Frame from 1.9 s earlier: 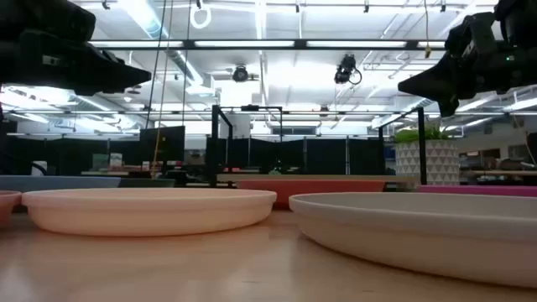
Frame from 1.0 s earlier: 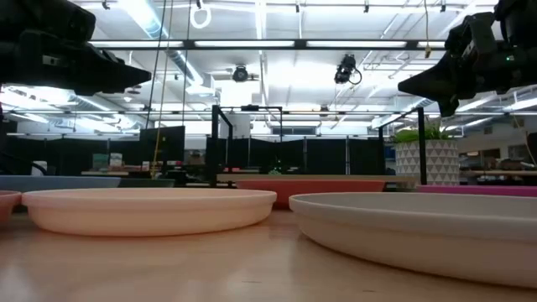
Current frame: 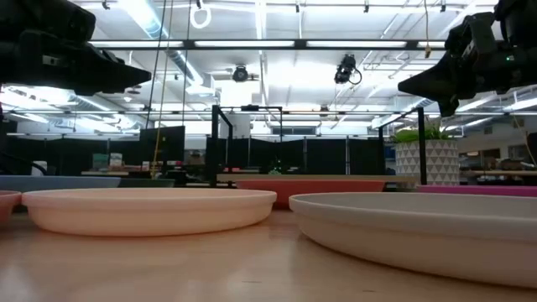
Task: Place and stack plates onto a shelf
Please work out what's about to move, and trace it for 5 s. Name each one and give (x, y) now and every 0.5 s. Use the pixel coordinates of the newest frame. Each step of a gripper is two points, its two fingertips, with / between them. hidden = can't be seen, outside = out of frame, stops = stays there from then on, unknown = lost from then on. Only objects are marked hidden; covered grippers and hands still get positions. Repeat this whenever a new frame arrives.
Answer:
orange-red plate: (311, 194) (311, 194) (311, 194) (311, 194) (311, 194) (311, 194) (311, 194) (309, 193) (333, 188) (330, 138) (339, 160)
robot's left gripper: (150, 76)/(149, 75) (150, 76)/(149, 75) (151, 53)/(150, 52) (149, 28)/(148, 27) (149, 10)/(148, 9) (160, 14)/(159, 13) (165, 28)/(163, 22) (166, 41)/(162, 32) (171, 40)/(168, 31) (177, 50)/(174, 42) (181, 52)/(177, 42)
robot's right gripper: (398, 87)/(397, 88) (398, 87)/(397, 88) (396, 73)/(396, 74) (402, 45)/(402, 46) (393, 88)/(392, 89) (362, 121)/(358, 122) (369, 157)/(354, 155) (377, 195)/(366, 189) (378, 184)/(377, 184) (364, 133)/(363, 133) (355, 152)/(355, 152)

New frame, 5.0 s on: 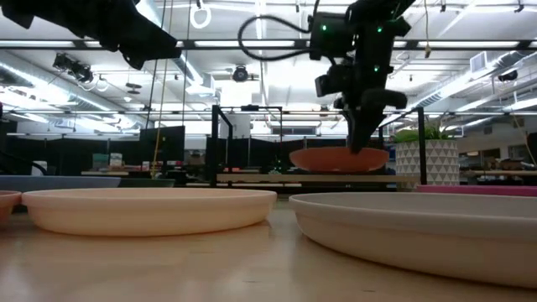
orange-red plate: (339, 160) (344, 162) (346, 163) stops
magenta plate: (505, 201) (505, 201) (505, 201) (505, 201) (505, 201) (505, 201) (505, 201) (505, 201) (505, 194) (496, 189) (480, 187)
robot's left gripper: (181, 52)/(177, 42) (172, 31)/(163, 19) (163, 32)/(152, 19) (159, 50)/(150, 40) (165, 51)/(157, 46) (190, 12)/(187, 10) (202, 24)/(202, 23) (206, 28)/(206, 27) stops
robot's right gripper: (355, 152)/(355, 152) (351, 155)/(351, 154) (355, 156)/(355, 155) (365, 148)/(364, 147) (378, 144)/(376, 144) (445, 152)/(437, 153) (507, 166)/(496, 168) outside outside (535, 173)/(535, 173) (505, 161)/(505, 161)

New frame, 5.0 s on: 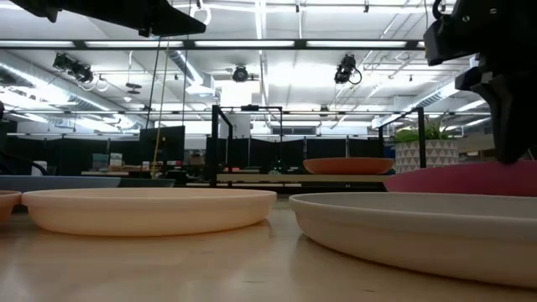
magenta plate: (480, 187) (449, 199) (451, 200) (453, 200) (422, 162) (365, 104) (352, 116) (347, 138) (350, 157) (353, 162) (353, 163)
robot's left gripper: (206, 28)/(206, 27) (206, 28)/(206, 27) (205, 32)/(206, 30) (205, 31)/(206, 30) (205, 31)/(206, 30) (203, 41)/(204, 38) (200, 35)/(199, 29) (198, 30)/(195, 24) (196, 34)/(193, 26) (190, 39)/(185, 30) (169, 54)/(155, 44)
robot's right gripper: (505, 161)/(505, 161) (431, 120)/(431, 120) (498, 172)/(484, 171) (522, 205)/(516, 204) (462, 145)/(460, 145) (402, 95)/(401, 95) (369, 116)/(368, 116) (359, 135)/(359, 135) (360, 160)/(360, 159) (361, 160)/(359, 158) (356, 133)/(354, 132)

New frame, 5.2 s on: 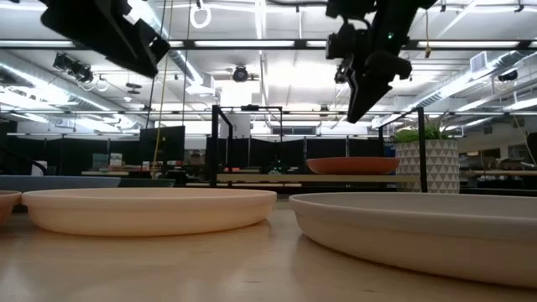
peach plate: (149, 211) (149, 211) (149, 211) (149, 211) (165, 191) (186, 165) (206, 139) (232, 135) (260, 137) (265, 147) (262, 162)
robot's left gripper: (155, 76)/(136, 65) (146, 76)/(124, 56) (139, 134)/(105, 121) (143, 180)/(114, 179) (122, 224)/(88, 232) (100, 228)/(98, 229) (135, 122)/(134, 122) (223, 110)/(222, 110) (257, 134)/(257, 134) (260, 144)/(259, 145) (260, 158)/(260, 158)
robot's right gripper: (353, 122)/(351, 121) (347, 111)/(346, 110) (360, 102)/(358, 101) (362, 102)/(361, 101) (365, 101)/(363, 100) (367, 102)/(365, 101) (377, 99)/(375, 99) (408, 98)/(406, 99) (420, 83)/(418, 86) stops

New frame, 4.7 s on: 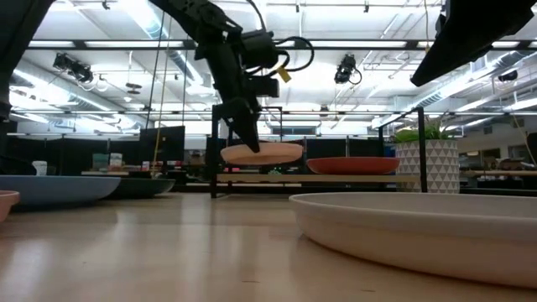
peach plate: (262, 154) (262, 167) stops
blue plate: (40, 191) (40, 191) (40, 191) (40, 191) (40, 191) (40, 191) (40, 191) (40, 191) (39, 190) (39, 185) (50, 161)
robot's left gripper: (259, 151)/(259, 152) (267, 155)/(266, 156) (254, 114)/(250, 107) (196, 117)/(193, 120) (138, 108)/(136, 108) (89, 132)/(92, 139) (88, 157)/(89, 167) (84, 163)/(85, 174) (37, 191)/(36, 206) (27, 198)/(26, 204) (22, 168)/(21, 169)
robot's right gripper: (417, 82)/(416, 85) (418, 84)/(416, 87) (398, 76)/(397, 76) (374, 94)/(373, 91) (339, 91)/(339, 87) (347, 113)/(348, 110) (349, 116)/(350, 113) (345, 120)/(345, 117) stops

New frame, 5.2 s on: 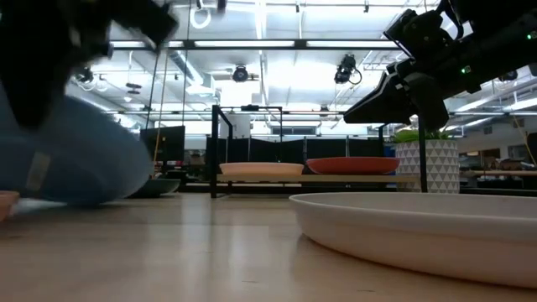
blue plate: (57, 148) (182, 92) (254, 93) (313, 109) (339, 133) (348, 137) (351, 148) (352, 157) stops
robot's left gripper: (26, 124)/(24, 124) (145, 71)/(143, 72) (238, 93)/(236, 94) (296, 108)/(295, 109) (320, 129)/(320, 129) (330, 142)/(330, 143) (336, 138)/(333, 144) (330, 135)/(326, 135) (325, 74)/(320, 72) (242, 95)/(232, 94) (194, 130)/(183, 136)
robot's right gripper: (344, 120)/(345, 117) (348, 118)/(348, 115) (371, 87)/(372, 86) (397, 61)/(395, 62) (412, 40)/(410, 43) (424, 30)/(422, 34) (425, 29)/(423, 34) (425, 32)/(424, 36) (406, 62)/(405, 62) (392, 87)/(390, 86) (370, 95)/(366, 96)

